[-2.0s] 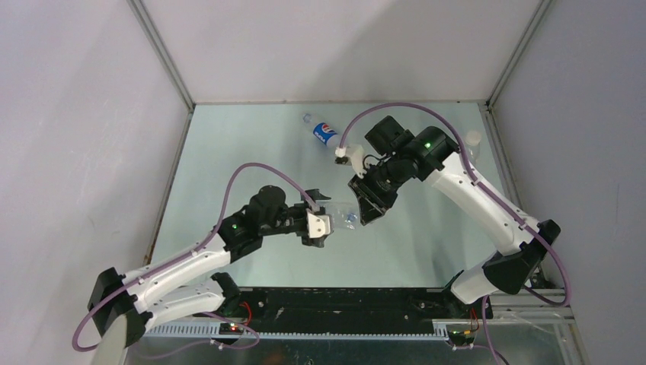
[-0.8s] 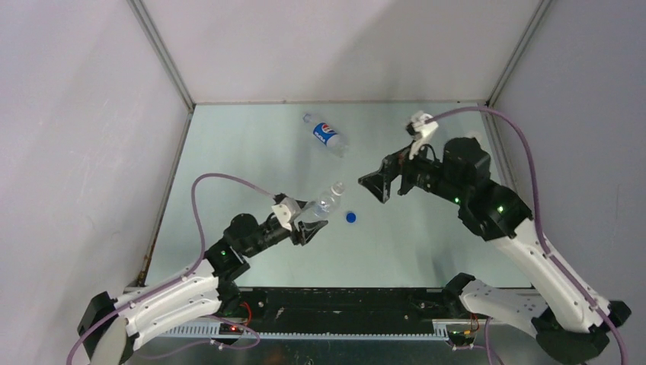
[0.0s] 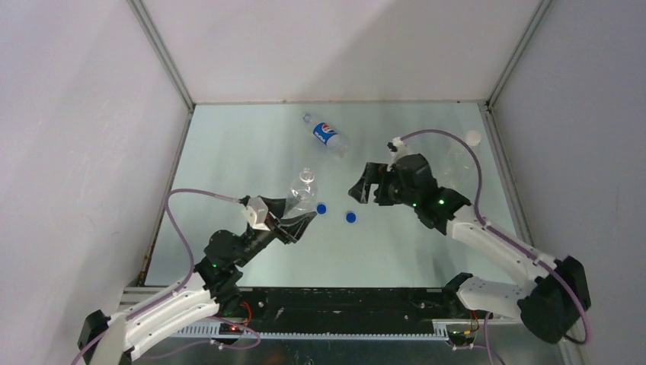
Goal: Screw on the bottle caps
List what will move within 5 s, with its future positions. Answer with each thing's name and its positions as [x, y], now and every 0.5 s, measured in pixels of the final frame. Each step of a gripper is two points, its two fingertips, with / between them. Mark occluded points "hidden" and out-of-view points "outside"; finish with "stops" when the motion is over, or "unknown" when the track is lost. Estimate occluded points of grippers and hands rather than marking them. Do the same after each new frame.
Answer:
clear unlabeled bottle: [300, 198] [301, 199] [302, 199] [304, 197] [307, 194] [318, 194] [327, 205] [327, 207] [326, 209] [323, 214] [324, 215]
blue bottle cap: [350, 217] [350, 217] [350, 217] [351, 212] [353, 206] hidden [367, 175] [360, 191] [356, 194] [354, 200] [354, 201]
robot's left gripper: [304, 198]/[316, 211] [303, 202]/[315, 213] [302, 204]/[314, 215] [302, 204]/[314, 214] [303, 200]/[316, 211] [315, 198]/[322, 211] [329, 208]/[329, 224] [330, 209]/[328, 225] [329, 211]/[327, 228] [325, 218]/[323, 234] [327, 218]/[325, 233]
robot's right gripper: [350, 191]/[374, 192] [351, 210]/[371, 210] [346, 215]/[361, 215] [348, 217]/[357, 217] [351, 206]/[359, 206] [370, 174]/[377, 172] [367, 178]/[370, 170] [359, 196]/[360, 187] [356, 199]/[356, 190] [354, 207]/[354, 197] [354, 205]/[353, 196]

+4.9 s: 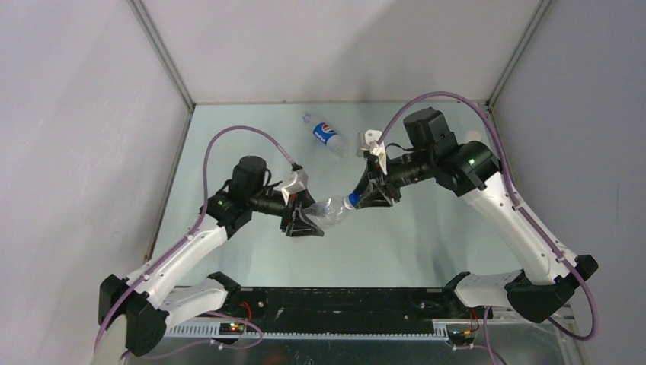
clear unlabeled bottle: [324, 214] [323, 218] [323, 218] [323, 214] [325, 213] [324, 217] [322, 216] [320, 213] [318, 207] [315, 201] [317, 200]
blue bottle cap: [354, 200] [353, 204] [349, 204] [344, 196] [347, 194] [348, 200] [345, 200] [340, 197] [335, 192] [333, 186] [332, 183]
robot's left gripper: [326, 217]/[325, 233] [324, 225]/[323, 240] [322, 221]/[324, 237] [321, 212]/[327, 228] [328, 219]/[332, 233] [326, 223]/[328, 239] [323, 218]/[327, 234] [318, 212]/[324, 228] [311, 201]/[321, 216] [307, 192]/[319, 206] [308, 196]/[318, 210]
robot's right gripper: [354, 205]/[353, 195] [354, 213]/[353, 204] [349, 211]/[349, 203] [341, 199]/[344, 193] [347, 198]/[349, 190] [347, 207]/[348, 199] [345, 204]/[347, 197] [339, 201]/[344, 197] [332, 192]/[339, 192] [320, 182]/[336, 183] [336, 184]/[353, 169]

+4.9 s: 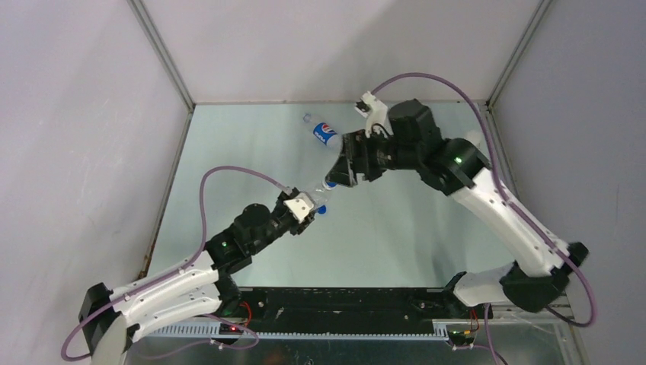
clear unlabeled bottle: [315, 199] [326, 208] [328, 211] [328, 212] [324, 205] [319, 199] [318, 206] [324, 214] [327, 218] stops
blue bottle cap: [330, 181] [344, 189] [348, 193] [348, 194] [342, 187] [335, 182] [337, 190] [346, 204] [351, 209] stops
robot's left gripper: [307, 194]/[318, 208] [328, 209]/[332, 225] [335, 216]/[335, 233] [336, 216]/[336, 233] [333, 208]/[336, 225] [309, 197]/[320, 211] [308, 202]/[316, 216] [324, 217]/[323, 235] [326, 222]/[324, 239] [328, 223]/[327, 240] [326, 218]/[327, 236]
robot's right gripper: [327, 178]/[347, 169] [362, 204]/[367, 173] [357, 205]/[356, 181] [350, 199]/[349, 188] [344, 193]/[344, 183] [334, 183]/[340, 180] [344, 198]/[350, 182] [362, 215]/[360, 191] [356, 220]/[352, 201] [354, 219]/[351, 205] [350, 212]/[349, 202]

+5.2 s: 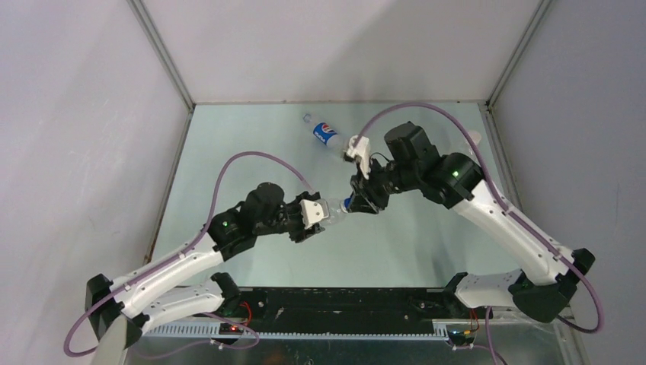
clear unlabeled bottle: [329, 213] [332, 207] [336, 215] [337, 222] [336, 223] [330, 213] [328, 204] [326, 198] [325, 197] [339, 187] [416, 145]
blue bottle cap: [349, 204] [351, 195] [359, 205] [361, 214] [361, 215] [351, 205] [347, 192] [341, 182] hidden hidden hidden
robot's left gripper: [321, 211]/[325, 228] [322, 203]/[328, 219] [333, 216]/[334, 233] [335, 225]/[333, 242] [335, 227]/[333, 244] [325, 214]/[327, 231] [320, 199]/[327, 215] [325, 192]/[334, 207] [326, 191]/[336, 206] [307, 176]/[330, 202] [289, 201]/[314, 214]
robot's right gripper: [348, 207]/[351, 199] [348, 200]/[357, 190] [370, 221]/[368, 196] [365, 223]/[360, 204] [361, 222]/[358, 211] [350, 207]/[352, 198] [341, 183]/[354, 176] [336, 172]/[354, 163] [332, 174]/[339, 170] [346, 165]/[354, 161] [424, 130]/[433, 130]

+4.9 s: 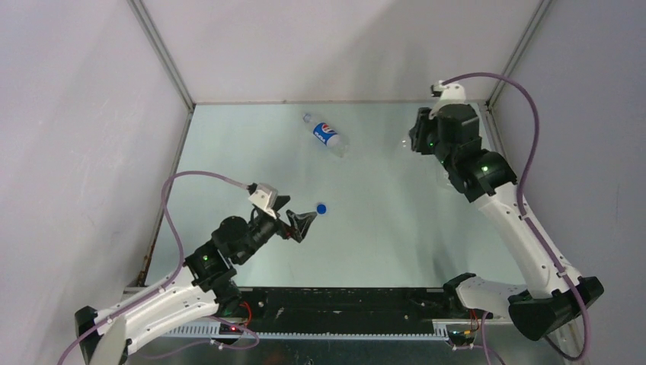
clear unlabeled bottle: [415, 142] [422, 159] [426, 170] stops
robot's left gripper: [291, 197]/[315, 211] [286, 207]/[310, 216] [292, 211]/[315, 221] [293, 211]/[316, 221] [289, 211]/[313, 220] [280, 213]/[305, 216] [281, 203]/[308, 203] [274, 180]/[302, 173] [281, 157]/[307, 146] [303, 146]/[325, 134] [316, 145]/[334, 132]
robot's right gripper: [414, 132]/[423, 131] [433, 140]/[442, 141] [430, 147]/[439, 147] [427, 147]/[441, 148] [425, 145]/[446, 147] [422, 131]/[449, 129] [409, 140]/[440, 130] [400, 154]/[426, 144] [406, 157]/[434, 147] [401, 163]/[431, 151] [400, 166]/[430, 152]

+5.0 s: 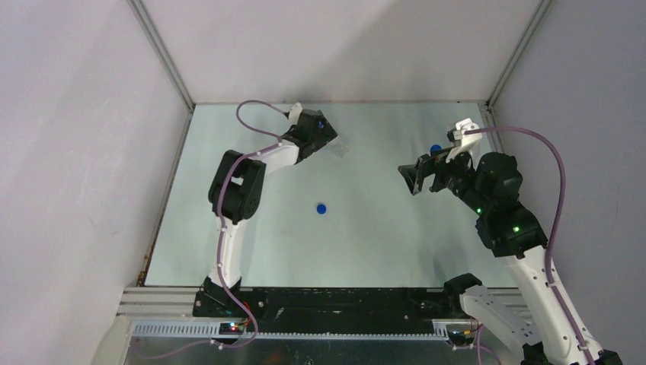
Pepsi bottle: [327, 135] [325, 137] [309, 153] [282, 188] [267, 212] [265, 213] [294, 216] [315, 227] stops
blue bottle cap: [321, 209] [321, 209] [321, 209] [321, 209] hidden hidden [386, 222] stops
robot's left gripper: [316, 146]/[334, 132] [322, 137]/[334, 124] [305, 153]/[315, 146] [271, 199]/[285, 193] [258, 209]/[272, 203] [253, 209]/[268, 204] [286, 207]/[301, 209] [313, 222]/[328, 234] [307, 223]/[329, 234] [301, 223]/[323, 231] [302, 223]/[321, 230]
robot's right gripper: [400, 166]/[430, 152] [397, 166]/[426, 153] [373, 181]/[398, 165] [335, 211]/[355, 197] [320, 216]/[335, 206] [323, 210]/[329, 207] [372, 219]/[377, 217] [386, 227]/[392, 226] [380, 226]/[394, 223] stops

